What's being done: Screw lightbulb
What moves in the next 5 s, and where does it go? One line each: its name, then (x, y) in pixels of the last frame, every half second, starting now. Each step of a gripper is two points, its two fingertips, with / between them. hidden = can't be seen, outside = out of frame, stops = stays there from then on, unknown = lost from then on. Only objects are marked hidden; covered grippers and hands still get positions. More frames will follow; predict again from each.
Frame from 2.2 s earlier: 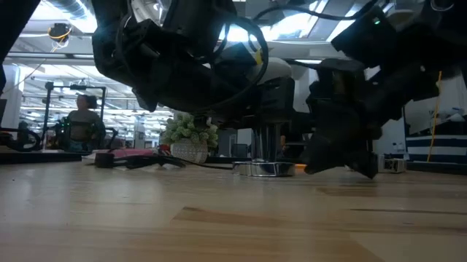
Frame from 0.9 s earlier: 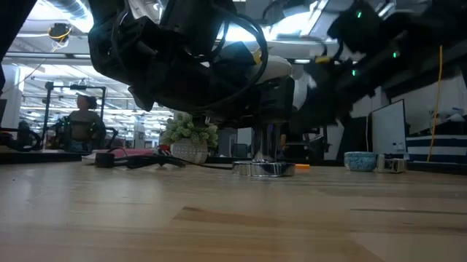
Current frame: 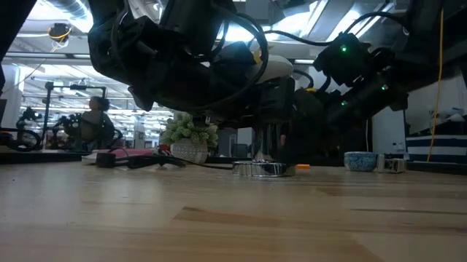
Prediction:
white lightbulb: (266, 84) (266, 82) (261, 83) (260, 83) (260, 83) (260, 83) (260, 83) (260, 82) (254, 81) (241, 80) (241, 80)
chrome lamp base with socket: (264, 152) (263, 152) (257, 152) (255, 152) (255, 152) (255, 152) (255, 152) (254, 152) (250, 152) (239, 152) (239, 152)
robot's left gripper: (264, 125)/(279, 123) (262, 124)/(277, 122) (259, 123)/(274, 122) (260, 122)/(274, 121) (260, 122)/(275, 121) (260, 122)/(275, 121) (260, 122)/(275, 121) (260, 122)/(276, 121) (251, 119)/(267, 118) (241, 115)/(256, 114) (242, 114)/(258, 114)
robot's right gripper: (277, 150)/(281, 155) (283, 151)/(288, 158) (284, 145)/(289, 154) (276, 110)/(278, 120) (295, 61)/(297, 68) (286, 117)/(288, 121) (261, 145)/(264, 150) (261, 159)/(264, 164) (265, 162)/(268, 168) (277, 156)/(279, 164) (265, 98)/(267, 106)

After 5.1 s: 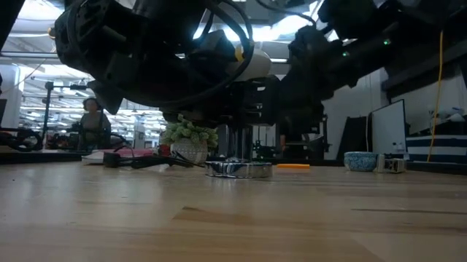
white lightbulb: (241, 80) (241, 80) (241, 80) (241, 78) (240, 76) (235, 75) (237, 78) (240, 81) (248, 85) (255, 89) (255, 88)
chrome lamp base with socket: (239, 152) (239, 152) (238, 152) (236, 152) (227, 150) (221, 149) (226, 149) (231, 149) (241, 148) (246, 148) (245, 147)
black power cord: (150, 161) (150, 161) (150, 161) (150, 161) (174, 161) (255, 164) (283, 164) (307, 163) (313, 162) stops
robot's left gripper: (242, 115)/(258, 114) (242, 115)/(258, 115) (243, 116)/(258, 115) (241, 114)/(257, 114) (237, 115)/(253, 114) (237, 117)/(253, 117) (237, 117)/(253, 117) (245, 123)/(260, 122) (262, 122)/(276, 118) (258, 118)/(271, 115) (266, 130)/(279, 127)
robot's right gripper: (263, 92)/(265, 100) (259, 125)/(262, 130) (255, 151)/(258, 156) (260, 163)/(263, 169) (265, 162)/(267, 170) (255, 147)/(257, 157) (254, 145)/(255, 153) (285, 123)/(287, 125) (292, 143)/(294, 143) (292, 146)/(295, 146) (288, 166)/(290, 166)

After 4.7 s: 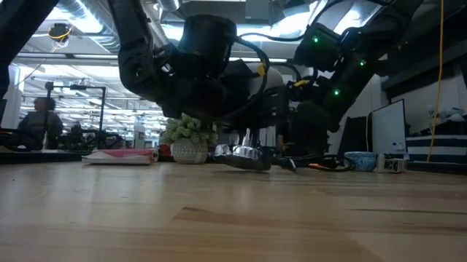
white lightbulb: (257, 92) (254, 84) (252, 80) (253, 80) (253, 80) (250, 82) (254, 82) stops
chrome lamp base with socket: (245, 148) (245, 147) (244, 146) (244, 147) (244, 147) (248, 148) (252, 150) (256, 152) stops
robot's left gripper: (261, 119)/(274, 116) (261, 146)/(275, 143) (262, 146)/(276, 143) (262, 145)/(276, 143) (262, 146)/(276, 143) (254, 152)/(273, 149) (259, 147)/(281, 145) (250, 131)/(272, 130) (226, 78)/(244, 75) (171, 48)/(185, 38) (140, 95)/(155, 77)
robot's right gripper: (293, 149)/(295, 149) (282, 171)/(285, 171) (291, 176)/(295, 177) (291, 161)/(294, 162) (284, 133)/(287, 134) (284, 133)/(287, 134) (284, 132)/(287, 134) (290, 138)/(293, 139) (299, 144)/(302, 145) (315, 110)/(317, 112) (319, 52)/(319, 60)

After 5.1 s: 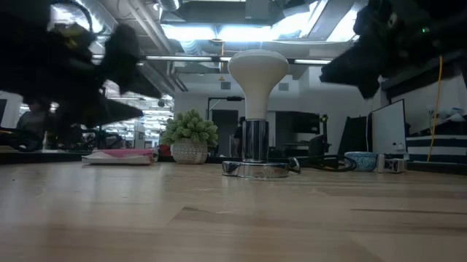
robot's left gripper: (145, 106)/(161, 88) (169, 134)/(187, 116) (213, 109)/(229, 98) (236, 114)/(248, 101) (247, 111)/(254, 97) (258, 102)/(265, 89) (258, 107)/(265, 92) (258, 109)/(264, 95) (259, 108)/(263, 101) (259, 109)/(263, 102) (258, 114)/(262, 108)
robot's right gripper: (322, 57)/(321, 66) (317, 108)/(318, 114) (313, 115)/(313, 121) (318, 115)/(317, 122) (318, 115)/(317, 122) (313, 116)/(314, 121) (310, 116)/(312, 121) (287, 133)/(291, 136) (299, 158)/(303, 160) (300, 161)/(303, 165) (291, 141)/(294, 144)

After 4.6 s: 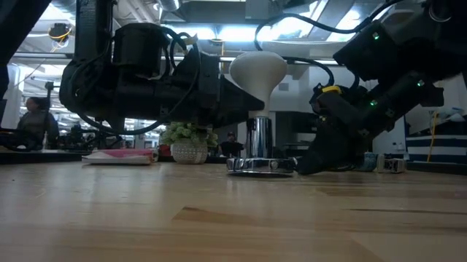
white lightbulb: (258, 82) (258, 82) (259, 82) (265, 79) (269, 79) (266, 83) (271, 90) (274, 89) (275, 85) (259, 84) (266, 87)
chrome lamp base with socket: (260, 150) (260, 151) (259, 151) (252, 148) (248, 146) (243, 146) (240, 146) (240, 145) (242, 145) (275, 147) (274, 151)
black power cord: (323, 163) (321, 163) (321, 163) (324, 163) (338, 164) (346, 164) (340, 164) (337, 164) (338, 164) (357, 164) (358, 164)
robot's left gripper: (258, 109)/(263, 103) (258, 115)/(263, 108) (258, 115)/(262, 108) (258, 115)/(262, 108) (256, 115)/(262, 108) (253, 116)/(259, 110) (255, 112)/(262, 108) (257, 109)/(265, 105) (260, 109)/(267, 104) (262, 116)/(269, 110) (262, 119)/(269, 113)
robot's right gripper: (300, 161)/(304, 165) (290, 134)/(294, 137) (289, 160)/(293, 162) (285, 164)/(289, 167) (280, 156)/(284, 163) (265, 135)/(269, 143) (255, 127)/(259, 133) (295, 162)/(299, 162) (293, 108)/(298, 108) (269, 77)/(274, 78) (272, 86)/(276, 88)

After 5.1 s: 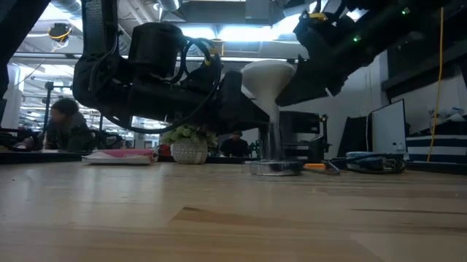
white lightbulb: (269, 87) (270, 87) (270, 87) (270, 88) (274, 88) (277, 87) (279, 87) (279, 87) (280, 87) (276, 88) (273, 89)
robot's left gripper: (262, 120)/(269, 114) (261, 120)/(269, 114) (261, 120)/(268, 114) (259, 125)/(268, 120) (263, 122)/(275, 114) (267, 116)/(279, 108) (273, 107)/(286, 99) (275, 108)/(283, 104) (275, 111)/(283, 106) (273, 119)/(282, 114) (272, 118)/(282, 113)
robot's right gripper: (275, 90)/(278, 93) (282, 106)/(285, 108) (286, 110)/(289, 111) (286, 110)/(289, 111) (291, 115)/(294, 116) (304, 127)/(308, 127) (308, 148)/(312, 146) (309, 166)/(313, 164) (301, 165)/(306, 164) stops

